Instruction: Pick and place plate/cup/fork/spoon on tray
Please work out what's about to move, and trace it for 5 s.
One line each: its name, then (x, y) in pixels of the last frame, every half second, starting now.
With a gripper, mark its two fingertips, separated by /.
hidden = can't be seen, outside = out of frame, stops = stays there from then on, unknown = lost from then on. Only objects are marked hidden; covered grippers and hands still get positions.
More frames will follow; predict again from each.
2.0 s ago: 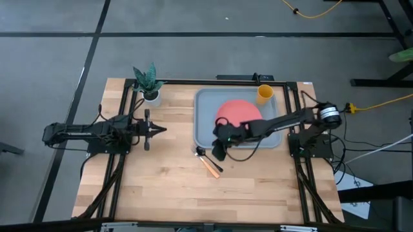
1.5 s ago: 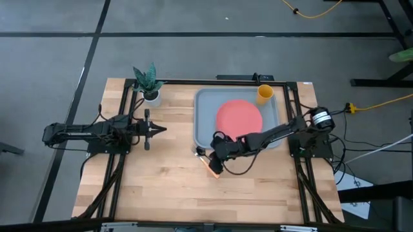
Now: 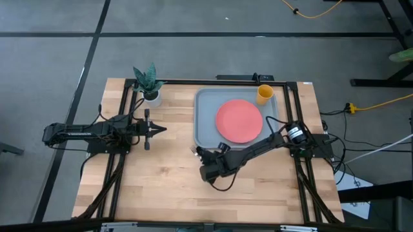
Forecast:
fork with orange handle: (206, 164) (206, 164) (206, 164) (204, 165) (200, 161) (198, 146) (202, 124) (205, 124) stops
robot's right gripper: (210, 161)/(212, 158) (206, 165)/(209, 160) (206, 167)/(209, 162) (207, 168)/(208, 165) (204, 169)/(204, 167) (200, 142)/(202, 140) (204, 126)/(206, 126) (204, 125)/(206, 126) stops

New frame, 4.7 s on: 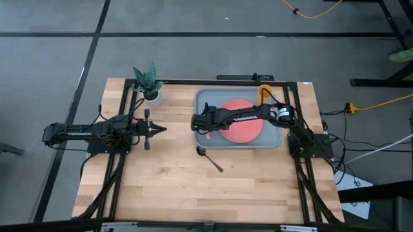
robot's right gripper: (206, 125)/(209, 125) (206, 125)/(209, 125) (206, 124)/(209, 124) (208, 124)/(211, 124) (206, 123)/(209, 123) (206, 124)/(208, 124) (206, 124)/(208, 124) (204, 124)/(210, 124) (202, 123)/(209, 123) (209, 141)/(213, 135) (211, 160)/(216, 155)

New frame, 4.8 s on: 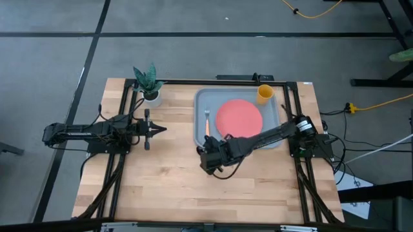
black spoon: (208, 159) (208, 159) (208, 159) (208, 159) (207, 162) (206, 167) (227, 151) (248, 135) (262, 125) (267, 122) (270, 120)
robot's right gripper: (210, 154)/(215, 149) (210, 166)/(215, 160) (208, 162)/(212, 156) (208, 162)/(211, 156) (211, 160)/(212, 159) (207, 166)/(207, 166) (202, 148)/(202, 148) (236, 130)/(236, 130) (268, 125)/(268, 125) (270, 124)/(270, 124) (270, 121)/(271, 121)

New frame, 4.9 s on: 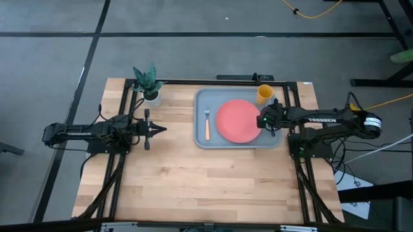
robot's right gripper: (271, 121)/(271, 121) (269, 121)/(270, 121) (269, 122)/(271, 122) (267, 122)/(273, 122) (256, 116)/(262, 113) (238, 131)/(240, 125) (250, 137)/(250, 130) (257, 139)/(256, 132) stops

